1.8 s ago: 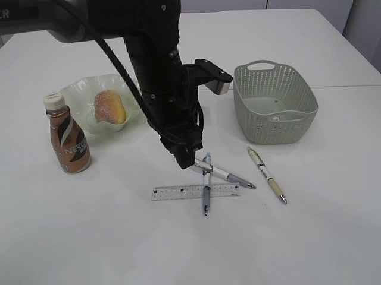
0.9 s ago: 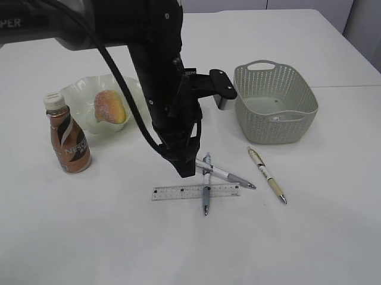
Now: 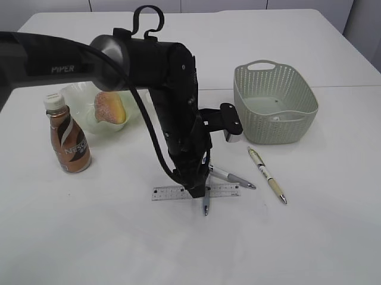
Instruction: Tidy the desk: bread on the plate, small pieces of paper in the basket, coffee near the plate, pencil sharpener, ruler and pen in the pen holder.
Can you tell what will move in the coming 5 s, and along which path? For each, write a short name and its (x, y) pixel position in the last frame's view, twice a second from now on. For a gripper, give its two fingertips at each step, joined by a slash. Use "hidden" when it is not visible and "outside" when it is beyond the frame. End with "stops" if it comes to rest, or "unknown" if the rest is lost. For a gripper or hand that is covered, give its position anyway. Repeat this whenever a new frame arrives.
clear plastic ruler: (196, 192) (196, 192) (196, 192) (196, 192) (196, 191) (196, 191) (198, 185) (202, 170) (206, 148) (204, 110) (195, 63)
robot's left gripper: (200, 178)/(202, 196) (199, 180)/(201, 199) (200, 180)/(202, 198) (200, 180)/(202, 198) (199, 185)/(201, 203) (198, 187)/(200, 205) (197, 192)/(199, 202) (200, 177)/(203, 186) (206, 147)/(213, 155) (202, 111)/(214, 113) (192, 60)/(203, 62)

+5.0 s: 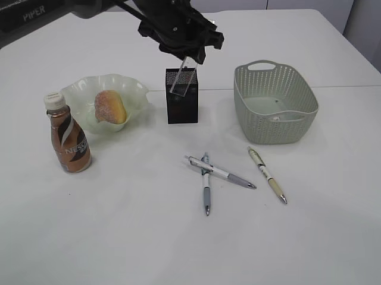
clear plastic ruler: (194, 59) (203, 22) (209, 20) (205, 24) (197, 26) (190, 33) (187, 38) (186, 39) (183, 40) (184, 58) (186, 80)
robot's left gripper: (192, 56)/(204, 57) (208, 10)/(219, 12) (214, 5)/(225, 8) (204, 22)/(214, 24) (198, 17)/(208, 18) (190, 34)/(200, 35) (188, 44)/(198, 45) (188, 44)/(198, 45) (184, 44)/(196, 46) (181, 45)/(198, 47) (173, 34)/(192, 36)

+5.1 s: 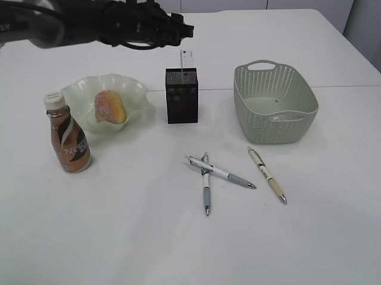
robot's left gripper: (171, 29)/(190, 30) (136, 23)/(158, 25) (102, 69)/(127, 72) (91, 45)/(114, 47) outside outside outside outside outside outside outside
robot's right gripper: outside outside outside (362, 125)/outside (261, 127)/(281, 109) (235, 156)/(245, 135) (225, 174)/(232, 154) (218, 181)/(226, 162) (219, 187)/(226, 168) (219, 187)/(226, 168) (220, 184)/(223, 175)

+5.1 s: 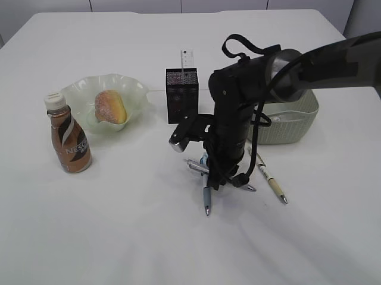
white pen with grey grip: (220, 175) (217, 155) (209, 110) (201, 66) (190, 45) (185, 34) (182, 38) (180, 48) (182, 50) hidden (175, 88)
robot's right gripper: (221, 182)/(222, 177) (218, 163)/(221, 160) (204, 122)/(209, 121) (201, 57)/(206, 56) (174, 54)/(178, 52) (182, 27)/(186, 25) (176, 37)/(179, 35) (176, 51)/(180, 50) (177, 55)/(182, 53) (178, 63)/(190, 59) (209, 21)/(224, 20)

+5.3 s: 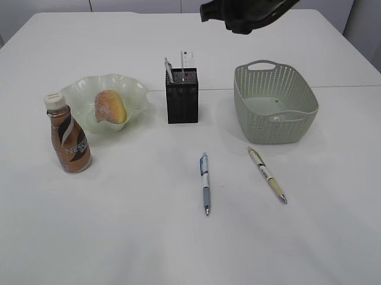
robot's right gripper: (226, 25)/(241, 22) (229, 97)/(244, 91) (228, 96)/(242, 91) (302, 146)/(318, 142) (284, 155)/(298, 152) (261, 154)/(278, 151) (254, 165)/(270, 161) (255, 177)/(271, 172) (252, 170)/(267, 165) (253, 168)/(268, 164) (248, 157)/(263, 152)

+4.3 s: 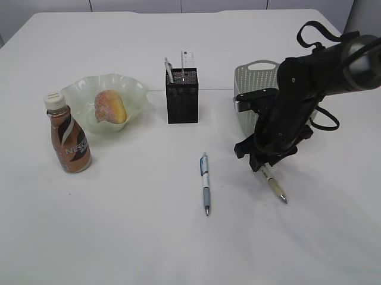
robot's right gripper: (253, 168)/(268, 164) (250, 164)/(265, 159) (250, 144)/(265, 140) (252, 154)/(268, 149) (253, 159)/(268, 154) (255, 171)/(270, 167) (256, 173)/(271, 168) (258, 176)/(273, 171) (258, 182)/(274, 177) (259, 183)/(274, 178) (262, 186)/(275, 181)

